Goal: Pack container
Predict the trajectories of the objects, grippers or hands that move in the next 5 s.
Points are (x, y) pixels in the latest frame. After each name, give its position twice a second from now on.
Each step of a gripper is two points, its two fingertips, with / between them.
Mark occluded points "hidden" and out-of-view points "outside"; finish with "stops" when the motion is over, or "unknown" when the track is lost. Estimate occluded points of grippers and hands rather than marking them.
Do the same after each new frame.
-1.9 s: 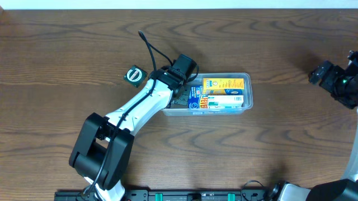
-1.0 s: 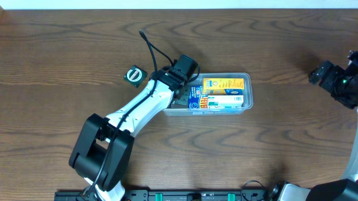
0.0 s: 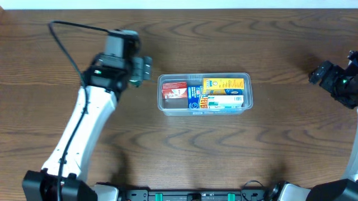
robot's left gripper: (112, 59)/(141, 61) (119, 59)/(144, 66) (123, 70)/(146, 78) (125, 72)/(147, 80) (126, 67)/(147, 76) (126, 66)/(146, 75) (127, 67)/(147, 76) (130, 68)/(145, 74) (129, 60)/(143, 66) (123, 33)/(140, 38) (147, 39)/(166, 43)

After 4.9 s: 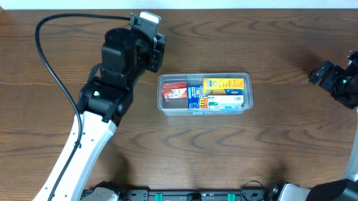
robot's left gripper: (145, 33)/(164, 39) (156, 55)/(174, 54) (170, 68)/(187, 70) (178, 79)/(193, 81) (170, 84)/(186, 85) (169, 86)/(183, 86) (168, 86)/(183, 85) (167, 85)/(184, 85) (167, 85)/(185, 85) (167, 83)/(185, 83) (159, 80)/(181, 80)

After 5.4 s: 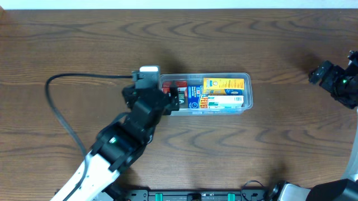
robot's left gripper: (141, 83)/(173, 83) (127, 91)/(160, 90) (125, 96)/(158, 95) (117, 104)/(150, 104) (99, 94)/(130, 93) (103, 111)/(132, 111) (101, 114)/(129, 113) stops
robot's right gripper: (311, 74)/(336, 91) (311, 74)/(336, 91) (311, 74)/(336, 91) (311, 74)/(336, 91) (311, 74)/(336, 91) (311, 74)/(336, 91) (311, 74)/(336, 91) (311, 74)/(336, 91) (311, 74)/(336, 91) (276, 69)/(304, 78) (235, 57)/(270, 46)

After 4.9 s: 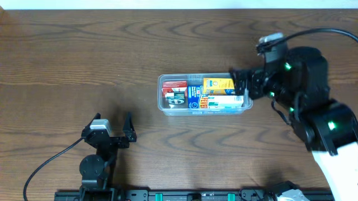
robot's right gripper: (232, 68)/(265, 58) (248, 79)/(283, 68) (247, 111)/(278, 101) (244, 118)/(273, 110) (245, 118)/(274, 110) (246, 118)/(275, 110) (252, 115)/(282, 111) stops

